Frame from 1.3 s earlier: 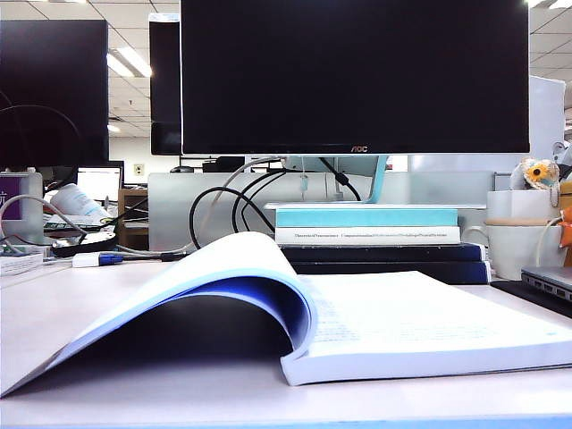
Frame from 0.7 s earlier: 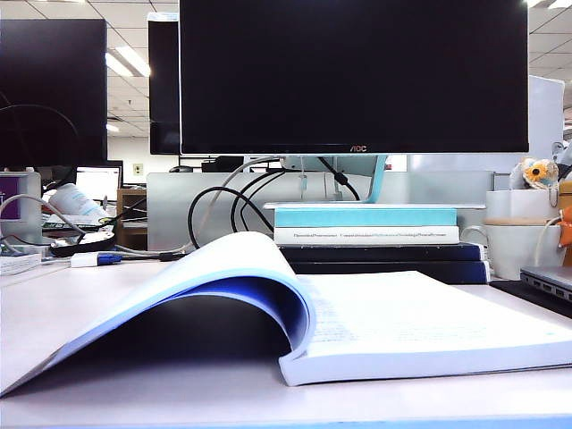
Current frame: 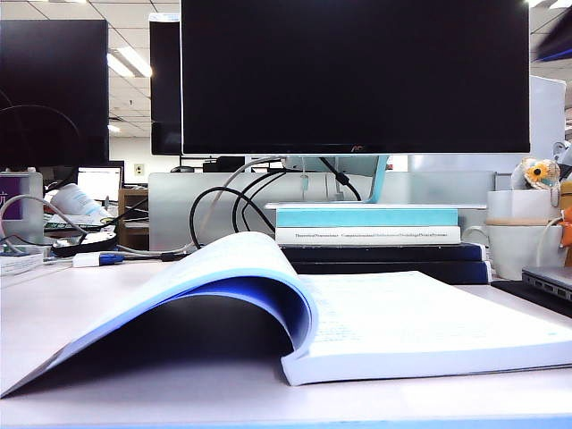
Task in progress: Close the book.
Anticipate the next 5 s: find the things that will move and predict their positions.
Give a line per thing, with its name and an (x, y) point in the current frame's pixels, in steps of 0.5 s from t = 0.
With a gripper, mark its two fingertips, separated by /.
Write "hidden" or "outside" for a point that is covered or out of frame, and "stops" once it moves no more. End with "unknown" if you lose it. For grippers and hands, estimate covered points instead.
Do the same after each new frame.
blue paperback book: (304, 315) (304, 315) (304, 315) (304, 315) (304, 315) (367, 300) (393, 314) (404, 320) stops
robot's left gripper: outside (44, 99)/(44, 99) (183, 243)/(183, 243) (219, 327)/(219, 327) (192, 360)/(192, 360) (248, 246)/(248, 246) (303, 174)/(303, 174) (267, 88)/(267, 88) (98, 10)/(98, 10) outside outside
robot's right gripper: (540, 58)/(540, 58) (477, 99)/(477, 99) (484, 112)/(484, 112) (488, 115)/(488, 115) (488, 115)/(488, 115) (488, 116)/(488, 116) (488, 116)/(488, 116) (499, 141)/(499, 141) (498, 147)/(498, 147) outside outside

